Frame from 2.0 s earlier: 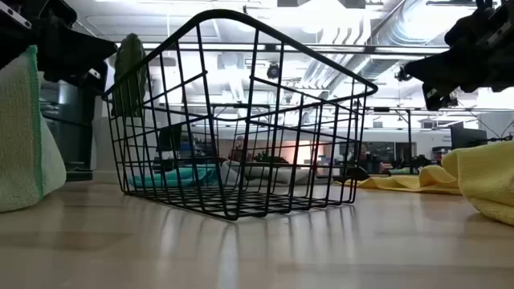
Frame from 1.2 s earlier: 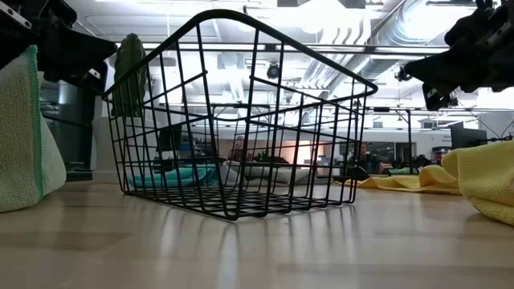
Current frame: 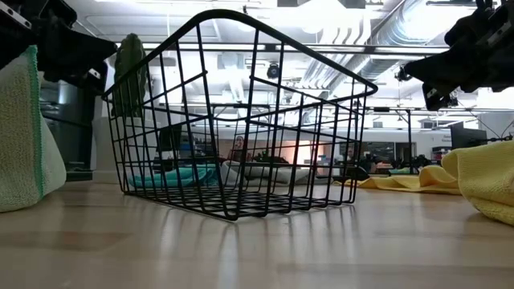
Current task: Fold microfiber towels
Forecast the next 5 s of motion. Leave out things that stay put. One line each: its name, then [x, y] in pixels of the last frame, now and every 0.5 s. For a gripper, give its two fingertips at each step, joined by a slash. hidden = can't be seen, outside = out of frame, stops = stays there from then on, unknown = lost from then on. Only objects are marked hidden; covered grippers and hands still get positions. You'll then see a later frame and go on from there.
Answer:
robot's left gripper: [117, 40]/[117, 40] [117, 40]/[117, 40] [117, 40]/[117, 40] [117, 40]/[117, 40] [117, 40]/[117, 40] [117, 40]/[117, 40] [117, 40]/[117, 40] [117, 40]/[117, 40] [119, 35]/[119, 35] [121, 15]/outside outside

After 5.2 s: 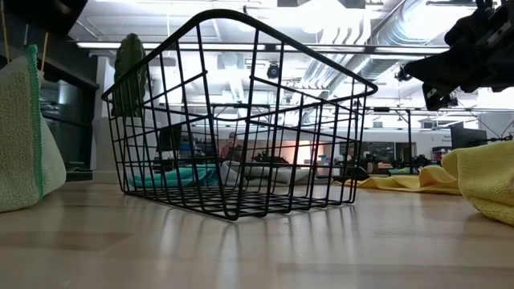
light green microfiber towel: [20, 143] [25, 141] [31, 139] [49, 142] [89, 151] [124, 159] [123, 142] [95, 109] [89, 114] [84, 118] [80, 121]
black wire basket: [237, 128] [237, 128] [237, 128] [253, 130] [293, 136] [330, 141] [344, 146] stops
robot's left gripper: [57, 4]/outside [54, 66]/outside [33, 55]/[28, 54] [105, 72]/[105, 72] [195, 94]/[195, 94] [271, 87]/[271, 87] [250, 29]/[250, 29] outside outside outside outside
robot's right gripper: [404, 70]/[404, 71] [404, 71]/[404, 71] [404, 71]/[404, 71] [404, 71]/[404, 71] [404, 71]/[404, 71] [404, 71]/[404, 71] [404, 71]/[404, 71] [404, 70]/[404, 70] outside outside [161, 76]/[161, 77]

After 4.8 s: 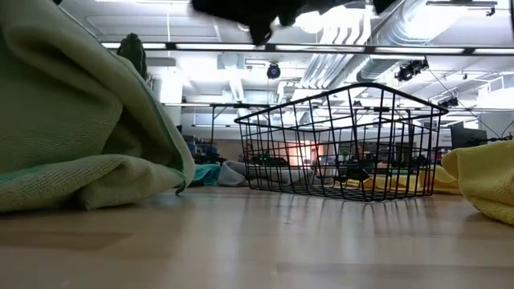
light green microfiber towel: [80, 120] [80, 122] [85, 117] [93, 109] [100, 100] [111, 111] [116, 156] [116, 161] stops
robot's left gripper: outside outside outside outside outside outside [15, 70]/[15, 70] outside outside stops
robot's right gripper: [186, 15]/[186, 15] [174, 143]/[180, 136] [156, 160]/[167, 148] [169, 151]/[171, 148] [203, 40]/[203, 40] [202, 58]/[202, 58] [189, 144]/[189, 144] [215, 160]/[218, 149] [206, 157]/[212, 148] [211, 161]/[214, 156] [197, 154]/[198, 148]

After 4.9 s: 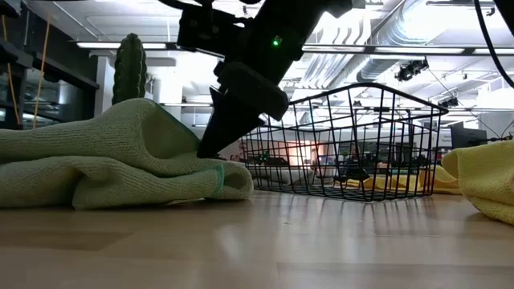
light green microfiber towel: [116, 161] [116, 161] [116, 157] [133, 108] [161, 95] [173, 92] [133, 111] [149, 120] [149, 127] [153, 140] [161, 177]
robot's right gripper: [201, 157]/[202, 151] [197, 155]/[197, 149] [197, 132]/[197, 132] [232, 6]/[232, 6] outside outside outside [282, 16]/[282, 16] outside [276, 30]/[276, 30] [268, 94]/[268, 94]

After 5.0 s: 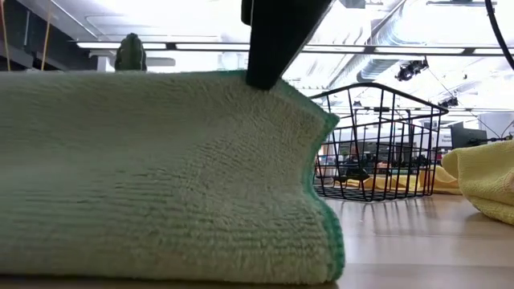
light green microfiber towel: [161, 177] [165, 186] [141, 175] [141, 175] [141, 176] [141, 184] [141, 191] [141, 194] [141, 195] [135, 195] [132, 192]
robot's left gripper: outside outside [29, 100]/[29, 100] [51, 139]/[51, 139] [61, 139]/[61, 140] [66, 134]/[62, 140] [13, 88]/outside outside outside outside outside
robot's right gripper: [268, 94]/[268, 94] [241, 119]/[241, 119] [230, 128]/[230, 128] [239, 131]/[239, 131] [243, 133]/[243, 133] [238, 133]/[246, 129] [250, 111]/[255, 104] [229, 102]/[234, 98] [250, 179]/[251, 163] [223, 210]/[228, 193] [229, 197]/[230, 179]

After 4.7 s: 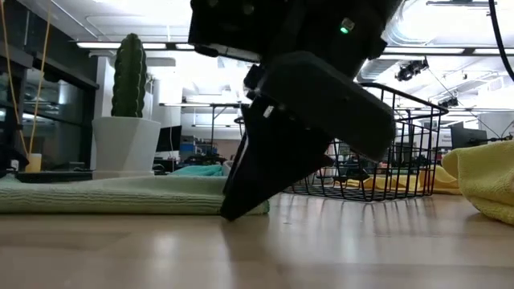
light green microfiber towel: [133, 195] [132, 189] [131, 184] [131, 169] [137, 116] [166, 95] [175, 107] [166, 135] [158, 103] [202, 95] [189, 106]
robot's left gripper: outside outside outside outside outside [78, 13]/[78, 13] [98, 29]/[98, 29] outside outside [103, 6]/[103, 6] [41, 25]/[41, 25]
robot's right gripper: [225, 214]/[229, 195] [229, 203]/[230, 186] [241, 223]/[242, 218] [243, 148]/[243, 148] [246, 24]/[246, 24] [246, 38]/[246, 38] [251, 18]/[251, 18] [277, 83]/[277, 83] [289, 22]/[289, 22] [294, 20]/[294, 20] [327, 8]/[327, 8]

